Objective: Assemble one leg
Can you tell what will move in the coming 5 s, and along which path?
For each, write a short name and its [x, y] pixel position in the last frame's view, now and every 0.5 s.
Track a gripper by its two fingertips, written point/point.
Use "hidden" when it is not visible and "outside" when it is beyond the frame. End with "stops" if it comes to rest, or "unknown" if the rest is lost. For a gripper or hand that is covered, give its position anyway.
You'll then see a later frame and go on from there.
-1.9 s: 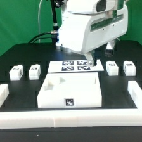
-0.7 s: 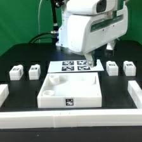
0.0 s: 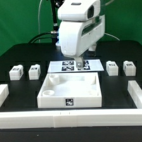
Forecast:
white square tabletop: [70, 89] [70, 89] [70, 89] [70, 89] [70, 89] [70, 89] [70, 87] [69, 87] [81, 88] [93, 91] [101, 93]
gripper: [81, 67]/[89, 59] [79, 68]/[87, 59] [72, 71]/[74, 62] [71, 72]/[73, 63] [71, 76]/[73, 66] [75, 80]/[76, 69] [75, 76]/[76, 74] [75, 75]/[75, 74] [80, 76]/[80, 75] [94, 79]/[94, 77] [101, 81]/[100, 80]

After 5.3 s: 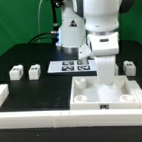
gripper: [103, 81]/[103, 80] [103, 81]/[103, 80] [104, 86]/[102, 75] [99, 72]/[98, 63] [95, 68]/[98, 60] [90, 68]/[102, 61] [92, 64]/[111, 61] [110, 59]/[130, 58] [118, 61]/[137, 59] [114, 57]/[133, 55] [121, 59]/[139, 56]

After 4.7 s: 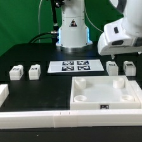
white table leg with tags: [130, 68] [130, 68] [130, 68] [130, 68] [131, 68] [132, 68] [128, 51] [122, 39] [125, 41] [126, 44] [125, 49]
gripper: [116, 58]/[135, 56] [122, 60]/[140, 57] [123, 65]/[141, 63] [124, 68]/[141, 66] [125, 69]/[139, 67] [127, 68]/[135, 67] [124, 51]/[132, 50] [117, 38]/[126, 36] [119, 42]/[129, 41] [119, 45]/[129, 43] [118, 50]/[129, 48]

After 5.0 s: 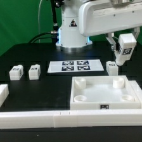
white table leg with tags: [125, 49] [128, 53] [131, 57] [130, 63] [124, 68] [128, 76] [131, 80] [130, 82] [129, 82] stops
gripper: [118, 50]/[129, 48] [121, 54]/[132, 52] [124, 58]/[135, 56] [123, 65]/[134, 63] [117, 69]/[129, 67] [119, 79]/[130, 77] [125, 80]/[136, 78] [123, 84]/[133, 82] [122, 83]/[136, 80] [118, 77]/outside [117, 72]/outside

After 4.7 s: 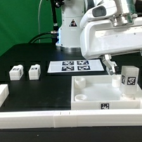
white square tabletop: [104, 93] [104, 93] [104, 93] [104, 93] [104, 93] [104, 93] [104, 93] [104, 94] [105, 94] [105, 95] [105, 96]
white table leg with tags: [129, 82] [129, 82] [129, 82] [129, 82] [129, 82] [129, 82] [130, 83] [131, 84] [131, 84] [129, 85] [130, 86]
gripper: [118, 74]/outside [117, 73]/[141, 69] [124, 74]/outside [119, 75]/outside [114, 77]/[140, 71] [110, 78]/[136, 73] [126, 74]/[141, 70] [127, 75]/[140, 72] [125, 74]/[139, 73] [126, 74]/[137, 74] [131, 73]/[138, 75]

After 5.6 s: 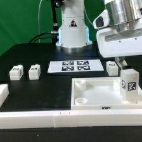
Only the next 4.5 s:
gripper: [129, 74]/outside [118, 83]/outside [116, 83]/outside [119, 85]/outside [120, 85]/outside [125, 84]/[137, 82] [123, 84]/[136, 83] [121, 84]/[133, 84] [125, 83]/[132, 85] [124, 83]/[136, 85]

